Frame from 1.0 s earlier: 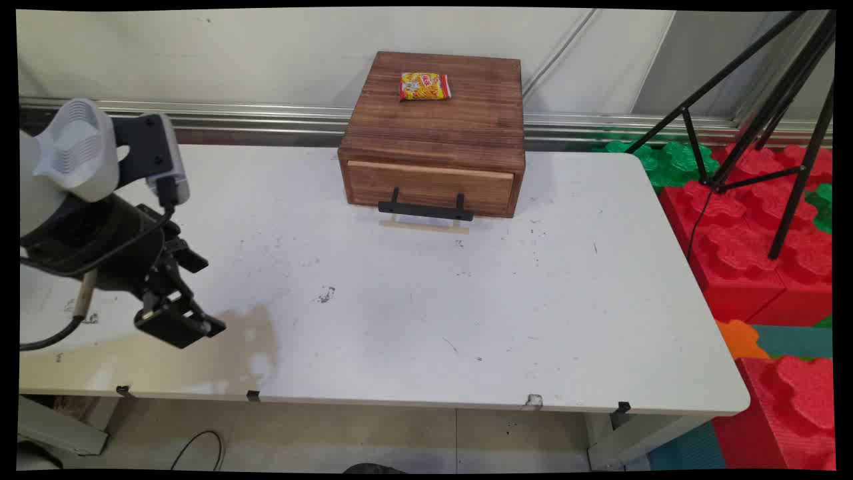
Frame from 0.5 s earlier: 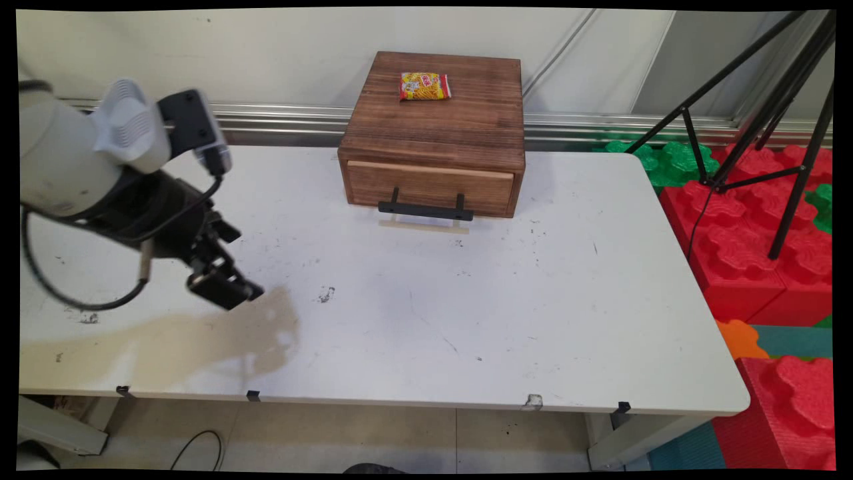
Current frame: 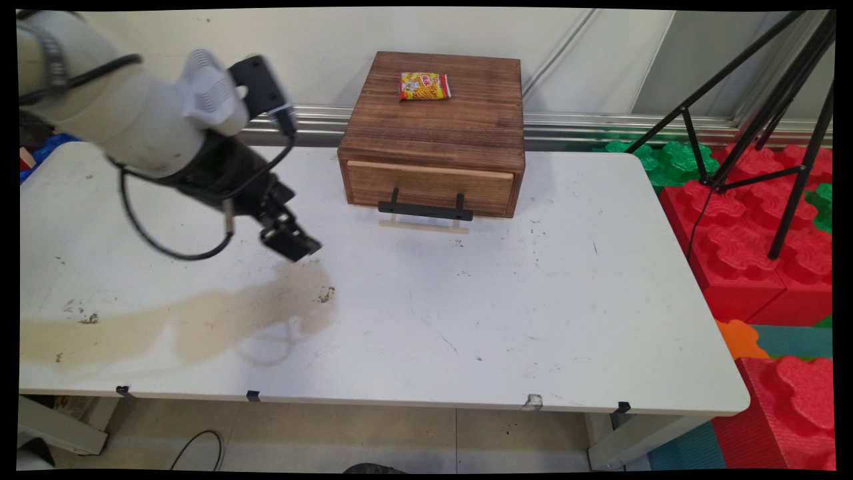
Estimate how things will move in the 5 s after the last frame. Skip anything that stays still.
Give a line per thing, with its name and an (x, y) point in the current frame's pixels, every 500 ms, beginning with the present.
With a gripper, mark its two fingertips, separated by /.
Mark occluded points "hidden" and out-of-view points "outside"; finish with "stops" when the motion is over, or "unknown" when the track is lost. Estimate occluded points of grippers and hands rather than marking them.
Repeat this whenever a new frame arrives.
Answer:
wooden drawer with black handle: (429, 188) (429, 188) (429, 188) (429, 188) (429, 188) (429, 188) (428, 192) (427, 201) (425, 210) (423, 219) (420, 229)
black robot gripper: (317, 247)/(292, 195) (360, 216)/(335, 166) (391, 209)/(369, 163) (414, 218)/(395, 173) (430, 231)/(413, 185) (439, 245)/(424, 198) (443, 256)/(429, 208) (441, 275)/(429, 225) (437, 299)/(426, 247) (432, 323)/(422, 269) (425, 350)/(417, 293)

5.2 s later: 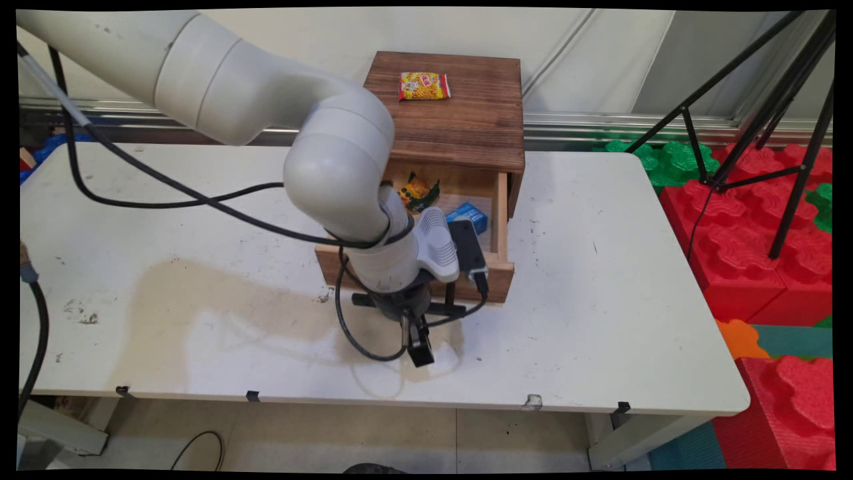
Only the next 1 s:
wooden drawer with black handle: (418, 233) (416, 243) (413, 252)
orange and green snack packet: (416, 192) (412, 207) (409, 217)
small blue box: (465, 220) (462, 237) (461, 248)
black robot gripper: (422, 361)/(414, 303) (417, 388)/(409, 325) (412, 408)/(405, 343)

